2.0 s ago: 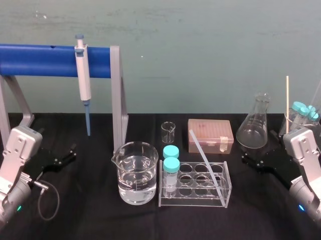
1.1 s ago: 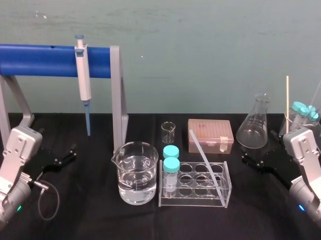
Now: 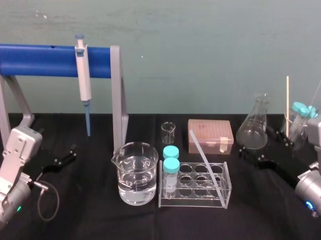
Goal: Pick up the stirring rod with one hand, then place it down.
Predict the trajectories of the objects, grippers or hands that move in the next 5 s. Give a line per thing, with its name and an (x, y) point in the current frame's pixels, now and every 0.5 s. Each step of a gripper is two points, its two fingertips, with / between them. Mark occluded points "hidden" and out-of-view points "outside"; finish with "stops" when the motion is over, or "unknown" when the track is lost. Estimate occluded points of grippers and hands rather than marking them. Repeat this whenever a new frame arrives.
translucent white stirring rod: (209, 168) (209, 168) (209, 168) (209, 168) (209, 168) (209, 168) (210, 168) (212, 164) (215, 150) (223, 131) (231, 111)
robot's right gripper: (238, 141)/(265, 129) (218, 158)/(241, 142) (197, 163)/(218, 145) (188, 160)/(208, 142) (188, 159)/(208, 142) (192, 155)/(204, 145) (198, 152)/(201, 150) (199, 145)/(201, 143) (207, 141)/(209, 140) (214, 127)/(216, 125) (228, 93)/(230, 91)

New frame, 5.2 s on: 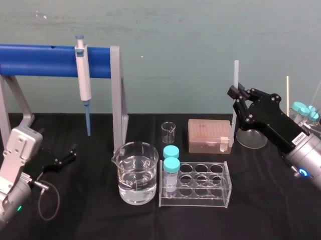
translucent white stirring rod: (235, 104) (235, 104) (234, 104) (233, 105) (233, 105) (233, 106) (232, 107) (233, 108) (234, 110) (233, 110) (231, 116)
robot's right gripper: (231, 87)/(234, 86) (231, 88)/(234, 86) (230, 88)/(232, 87) (230, 88)/(232, 87) (230, 89)/(232, 87) (229, 90)/(231, 89) (229, 91)/(231, 89) (228, 92)/(231, 90) (227, 93)/(230, 92) (226, 94)/(229, 93) (225, 95)/(228, 93)

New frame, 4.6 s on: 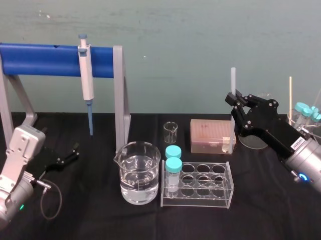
translucent white stirring rod: (233, 110) (231, 118) (229, 126) (227, 133) (224, 141) (221, 150) (219, 159) (217, 164) (213, 165) (209, 168) (209, 169)
robot's right gripper: (226, 94)/(228, 92) (225, 96)/(228, 94) (225, 99)/(227, 97) (220, 118)/(222, 116) (219, 124)/(221, 123) (214, 133)/(216, 131) (211, 145)/(213, 143) (210, 150)/(212, 148) (208, 150)/(213, 145) (202, 153)/(216, 140) (206, 144)/(226, 128)

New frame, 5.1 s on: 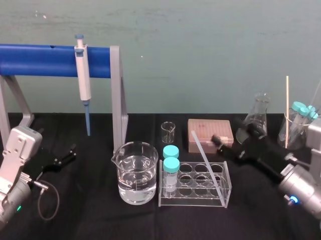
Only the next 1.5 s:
robot's right gripper: (215, 134)/(237, 118) (252, 140)/(279, 135) stops

